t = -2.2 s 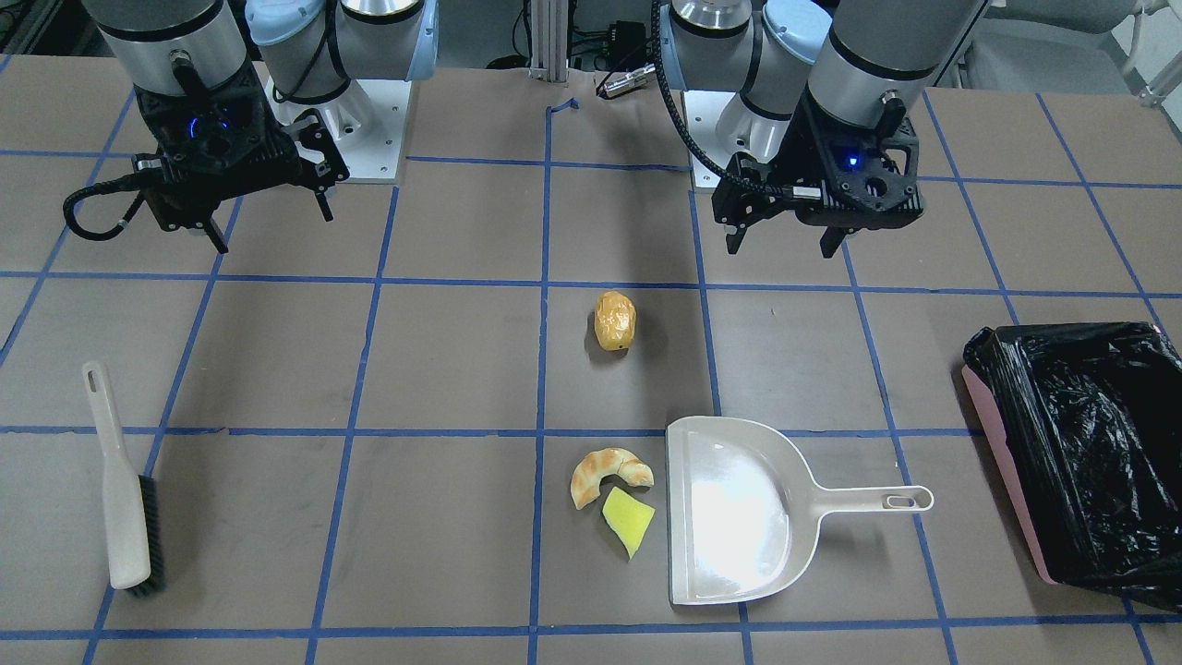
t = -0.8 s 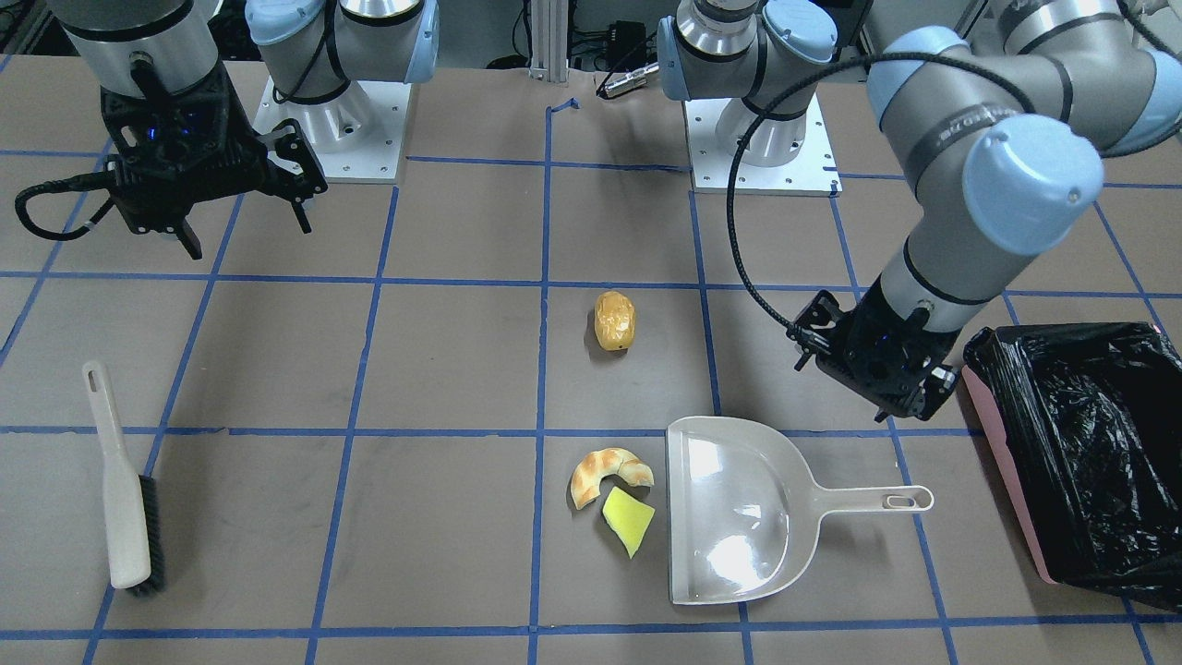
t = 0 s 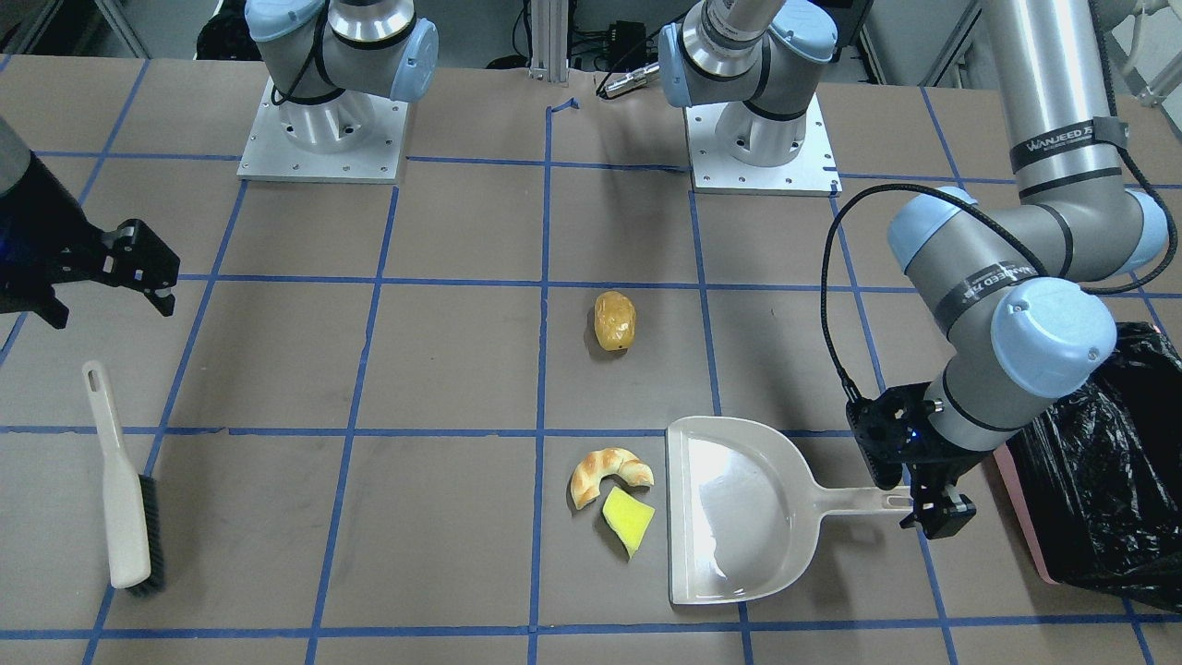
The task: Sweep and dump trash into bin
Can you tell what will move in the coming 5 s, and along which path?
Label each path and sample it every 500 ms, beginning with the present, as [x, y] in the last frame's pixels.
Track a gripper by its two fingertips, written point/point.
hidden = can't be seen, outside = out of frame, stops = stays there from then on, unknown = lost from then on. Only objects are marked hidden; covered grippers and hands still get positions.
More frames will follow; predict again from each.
robot's left gripper: [902, 523]/[871, 451] [896, 536]/[871, 464] [877, 535]/[856, 466] [874, 529]/[856, 470] [869, 524]/[853, 470] [859, 510]/[852, 485] [857, 509]/[850, 484] stops
robot's right gripper: [167, 311]/[68, 322] [110, 381]/[14, 396] [105, 400]/[19, 424] [118, 378]/[47, 402] [133, 369]/[66, 394] [130, 377]/[67, 401] [115, 384]/[62, 402] [117, 383]/[66, 401] [119, 384]/[74, 400] [114, 387]/[84, 398] [109, 387]/[86, 395]

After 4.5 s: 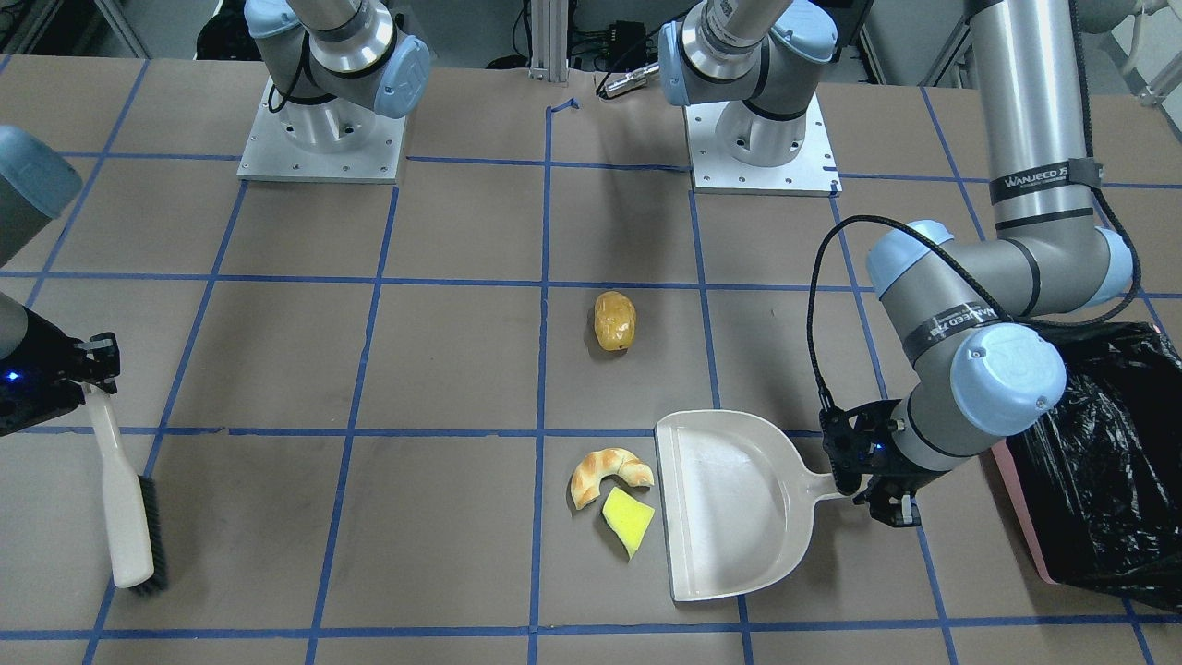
white hand brush: [124, 490] [141, 486] [159, 482] [210, 474] [297, 462] [384, 449] [478, 457] [537, 460] [578, 462] [556, 462] [565, 450]
robot's right gripper: [115, 387]/[83, 398] [108, 388]/[85, 396] [137, 368]/[114, 375] [208, 355]/[185, 359] [308, 341]/[286, 342] [404, 331]/[383, 332] [485, 347]/[464, 349] [541, 348]/[521, 352] [556, 354]/[537, 358] [550, 360]/[530, 361] [563, 358]/[543, 357]

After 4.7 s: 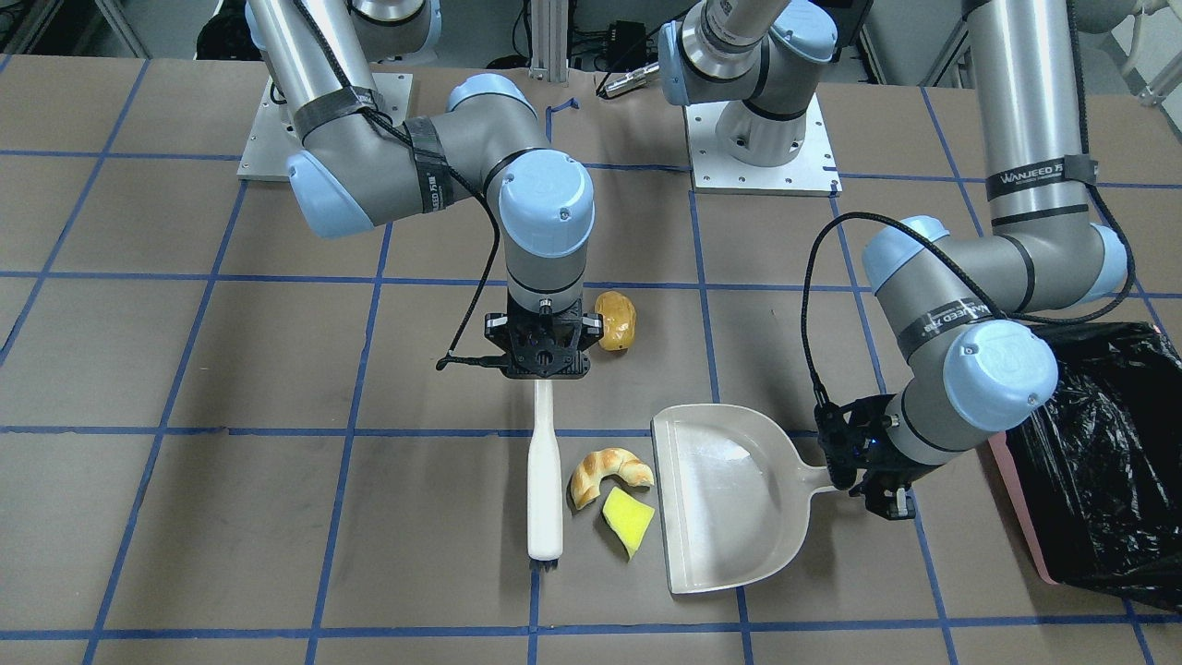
white hand brush: [545, 462] [584, 438] [623, 415] [662, 391] [704, 384] [715, 387] [635, 418] [565, 416] [532, 344] [546, 315] [559, 292]
beige dustpan: [748, 493] [748, 493] [748, 493] [748, 493] [750, 489] [749, 470] [739, 409] [728, 355] [718, 326] stops
curved croissant: [609, 473] [644, 463] [678, 454] [712, 444] [724, 443] [730, 429] [722, 372] [713, 323] [703, 295] stops
yellow sponge wedge: [628, 521] [642, 515] [657, 510] [671, 505] [681, 498] [687, 478] [682, 420] [675, 368] [667, 338] stops
robot's left gripper: [851, 492]/[845, 468] [851, 492]/[845, 467] [851, 492]/[844, 467] [850, 492]/[844, 467] [851, 491]/[844, 467] [854, 475]/[848, 451] [842, 411]/[837, 389] [820, 351]/[816, 331] [807, 321]/[803, 301] stops
robot's right gripper: [553, 360]/[533, 360] [574, 353]/[555, 352] [618, 327]/[599, 326] [669, 306]/[651, 305] [716, 286]/[697, 286] [716, 285]/[696, 288] [642, 322]/[620, 326] [558, 301]/[536, 303] [529, 236]/[510, 237] [548, 218]/[531, 217] [577, 202]/[560, 200]

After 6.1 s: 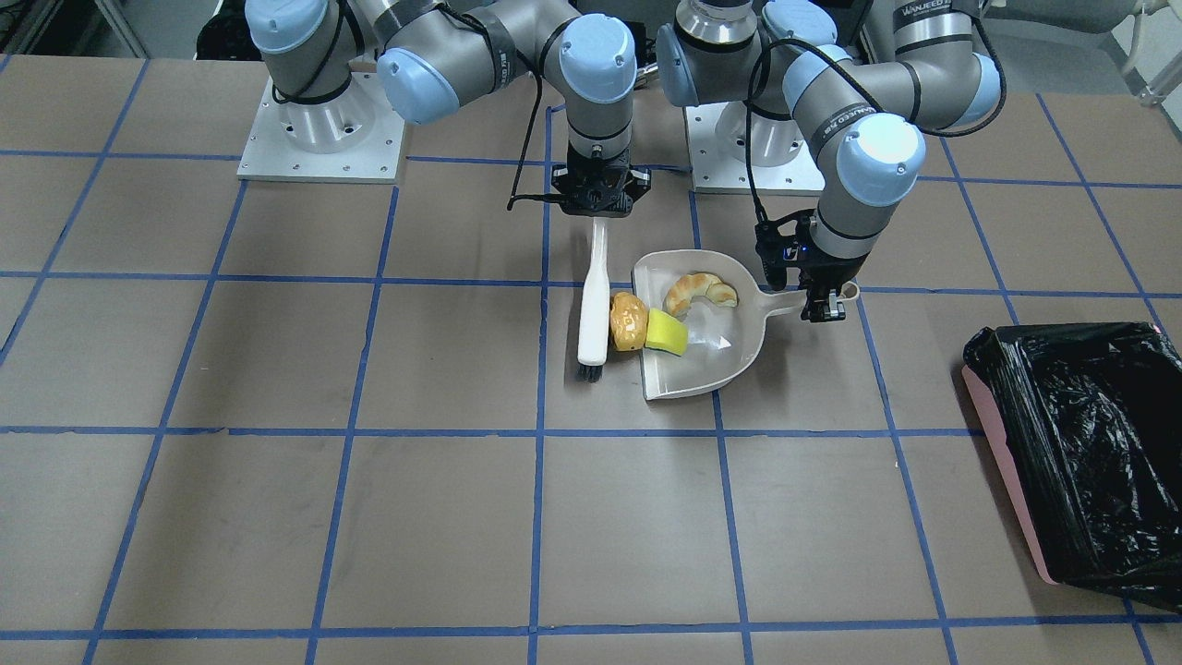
white hand brush: [595, 296] [639, 287] [683, 278] [672, 295] [605, 340] [524, 382] [403, 419] [283, 456] [220, 454] [178, 437] [142, 430]
beige dustpan: [715, 321] [714, 324] [713, 326] [723, 332] [742, 342] [784, 346] [892, 335] [999, 324] [1067, 334] [1121, 352] [1166, 366]
curved croissant: [700, 290] [700, 295] [700, 300] [709, 306] [727, 313] [765, 315] [862, 302] [959, 290] [1031, 298] [1094, 313] [1145, 326]
yellow sponge wedge: [667, 332] [692, 328] [717, 324] [738, 326] [757, 335] [797, 338] [902, 325] [1007, 312] [1078, 322] [1137, 340] [1180, 356]
golden-brown potato: [628, 321] [659, 336] [690, 351] [718, 363] [742, 373] [791, 378] [908, 369] [1026, 359] [1093, 370] [1143, 387] [1180, 402]
robot's left gripper: [804, 317]/[799, 298] [804, 318]/[800, 299] [804, 320]/[800, 301] [807, 324]/[801, 305] [818, 330]/[811, 311] [868, 333]/[859, 313] [961, 323]/[948, 302] [1092, 284]/[1074, 263] outside outside outside
robot's right gripper: [612, 213]/[595, 212] [664, 199]/[647, 199] [708, 190]/[690, 191] [688, 193]/[669, 196] [628, 230]/[609, 233] [537, 280]/[516, 280] [429, 318]/[406, 315] [304, 337]/[280, 337] [185, 334]/[160, 340] [128, 322]/[105, 332] [106, 334]/[85, 345]

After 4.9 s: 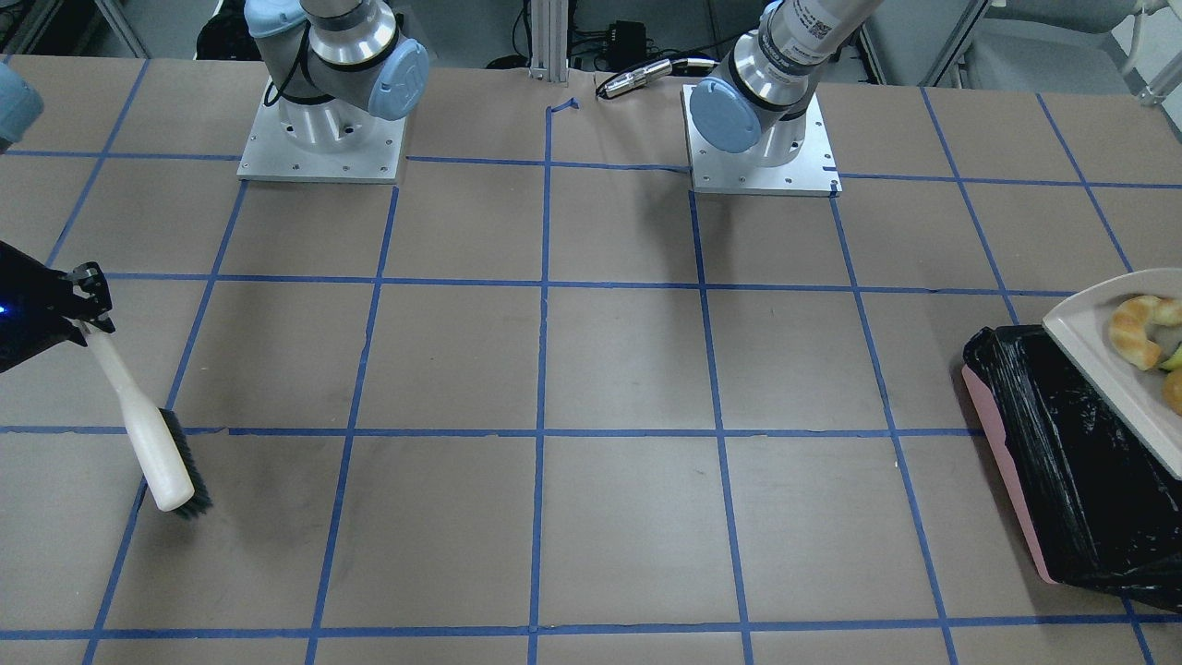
white hand brush: [146, 425] [130, 447] [114, 468] [113, 471] stops
beige dustpan: [1164, 366] [1173, 366] [1180, 367] [1180, 390] [1180, 402] [1180, 418] [1180, 428] [1180, 427] [1155, 427] [1096, 428] [1013, 435]
curved croissant: [1143, 325] [1149, 329] [1154, 334] [1158, 364] hidden hidden hidden hidden hidden hidden hidden
yellow sponge wedge: [1180, 355] [1180, 360] [1180, 369] [1168, 433] [1173, 450] [1171, 465] [1151, 474] [1108, 472] [1084, 471] hidden hidden
golden-brown potato: [1180, 401] [1178, 407] [1170, 417] [1076, 485] [1077, 499] stops
robot's left gripper: outside outside outside outside outside outside outside outside outside outside [1161, 460]/[1150, 432]
robot's right gripper: [110, 328]/[89, 339] [91, 363]/[71, 374] [89, 377]/[68, 388] [86, 379]/[65, 388] [84, 376]/[62, 385] [85, 376]/[64, 385] [89, 378]/[61, 389] [97, 368]/[26, 397] [82, 368]/outside [79, 387]/outside [101, 396]/[1, 416]

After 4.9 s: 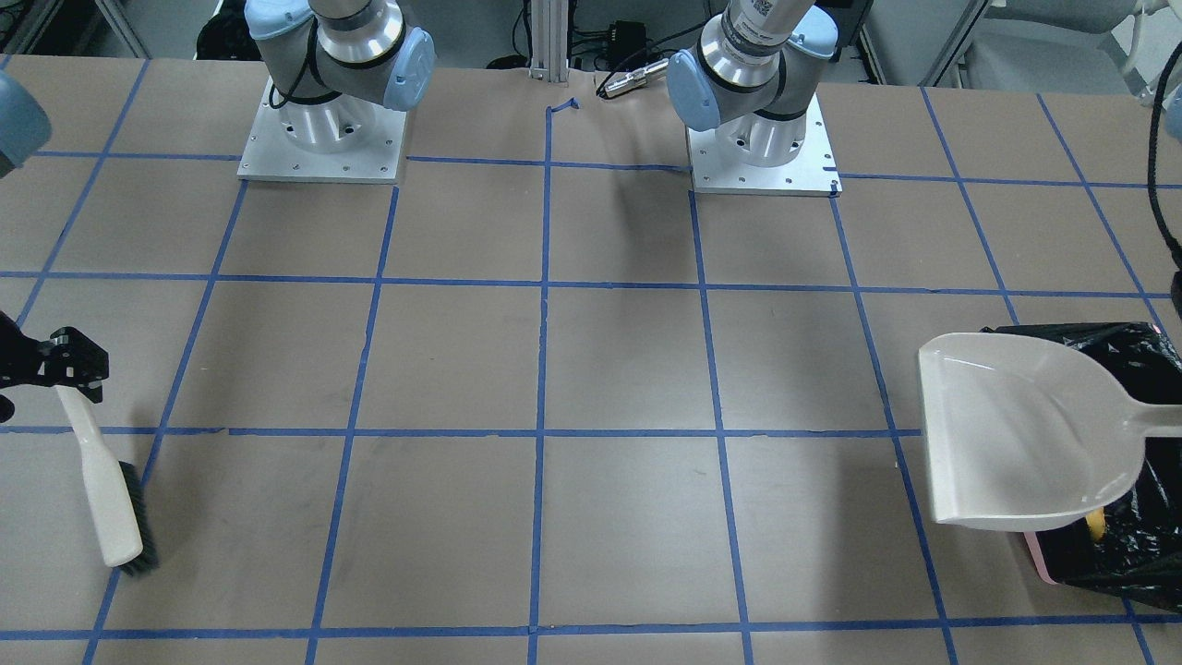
beige dustpan: [1051, 429] [883, 455] [805, 475] [786, 492] [766, 509] [760, 512] stops
robot's left gripper: outside [987, 480]/[980, 452] [896, 501]/[891, 474] [873, 512]/[868, 486] [865, 524]/[860, 498] [860, 524]/[855, 496] [874, 535]/[855, 463] [854, 445]/[814, 368] [831, 331]/[756, 273] [831, 256]/[739, 229] [828, 236]/[736, 216]
robot's right gripper: [94, 397]/outside [145, 380]/[40, 394] [250, 346]/[146, 349] [367, 309]/[267, 310] [377, 303]/[276, 304] [355, 307]/[253, 307] [351, 284]/[250, 285] [358, 257]/[259, 261] [362, 255]/[263, 261] [357, 258]/[257, 263] [356, 261]/[255, 266]

